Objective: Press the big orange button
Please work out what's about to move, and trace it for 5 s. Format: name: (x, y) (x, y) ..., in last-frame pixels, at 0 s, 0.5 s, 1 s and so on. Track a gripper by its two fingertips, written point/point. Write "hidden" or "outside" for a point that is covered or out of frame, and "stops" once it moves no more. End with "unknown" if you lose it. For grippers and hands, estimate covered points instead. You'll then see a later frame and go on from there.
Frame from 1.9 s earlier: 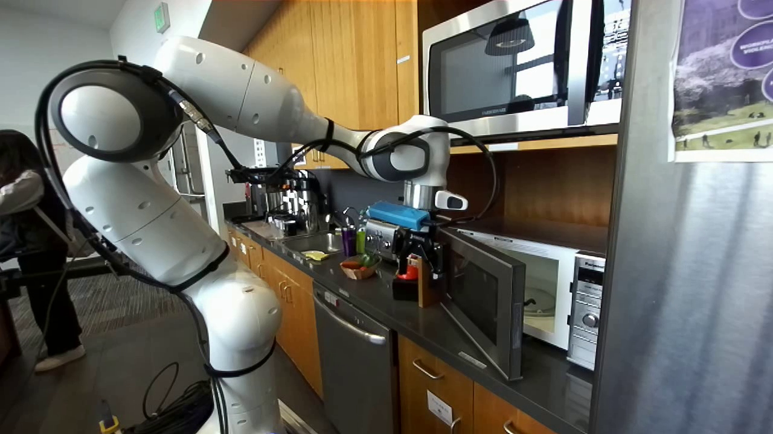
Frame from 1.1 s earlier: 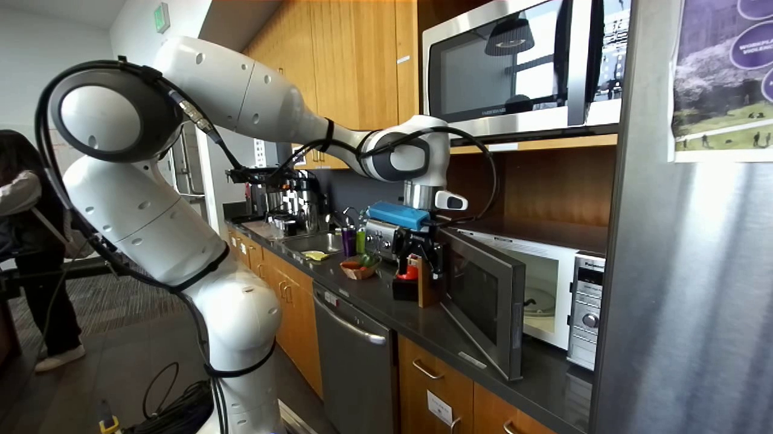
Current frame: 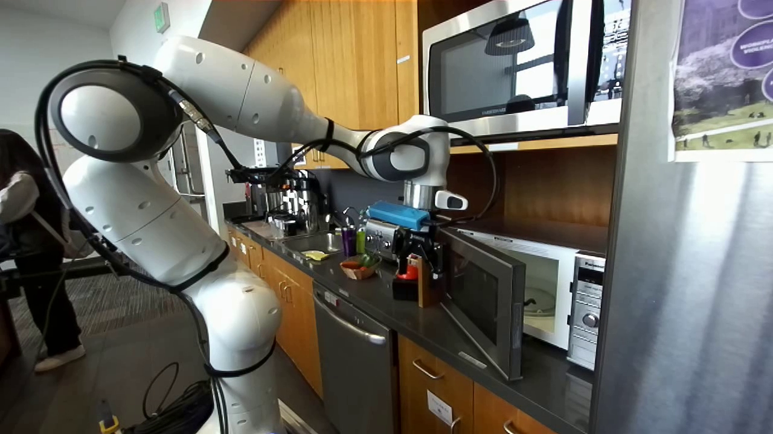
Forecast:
gripper: (432, 289)/(404, 276) (432, 289)/(404, 276) (432, 289)/(404, 276) (432, 289)/(404, 276) (432, 289)/(404, 276) (432, 289)/(404, 276) (432, 289)/(404, 276) (432, 289)/(404, 276) (427, 287)/(399, 275) (406, 286)/(378, 277) (371, 289)/(344, 283)

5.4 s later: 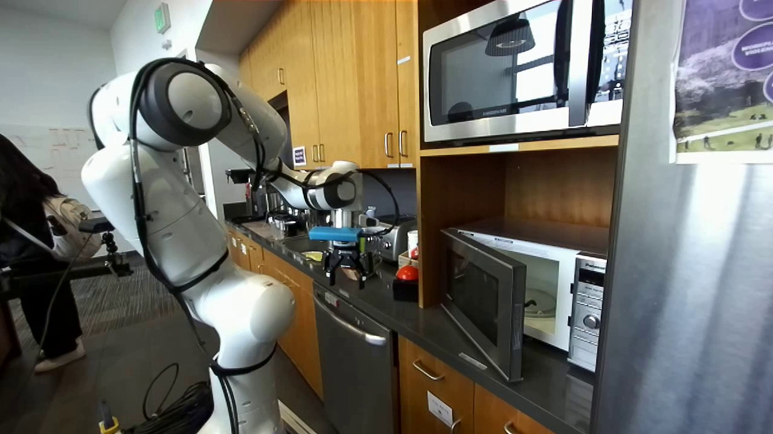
gripper: (361, 288)/(334, 285) (368, 286)/(342, 284) (388, 275)/(363, 274) (397, 271)/(373, 269) (398, 269)/(375, 267) (399, 265)/(376, 265) (404, 265)/(385, 266) (403, 263)/(398, 264) (405, 263)/(405, 263) stops

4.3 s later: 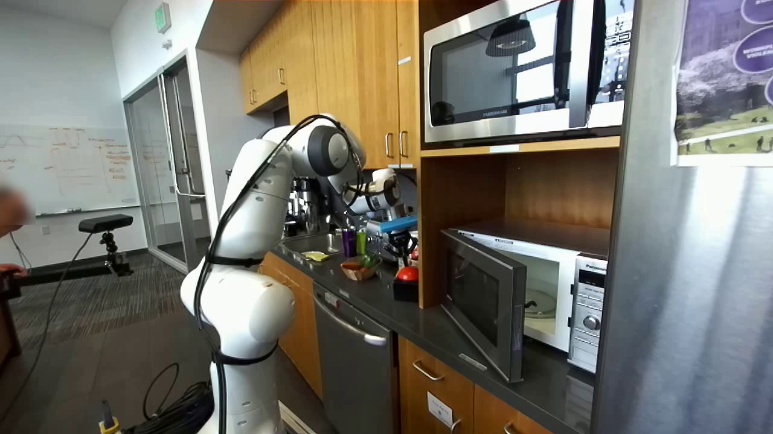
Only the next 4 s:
gripper: (407, 265)/(407, 265) (407, 265)/(406, 265) (408, 259)/(408, 259) (408, 262)/(408, 262) (405, 265)/(405, 265) (407, 256)/(407, 256) (393, 241)/(393, 241) (342, 244)/(342, 244) (359, 256)/(359, 256)

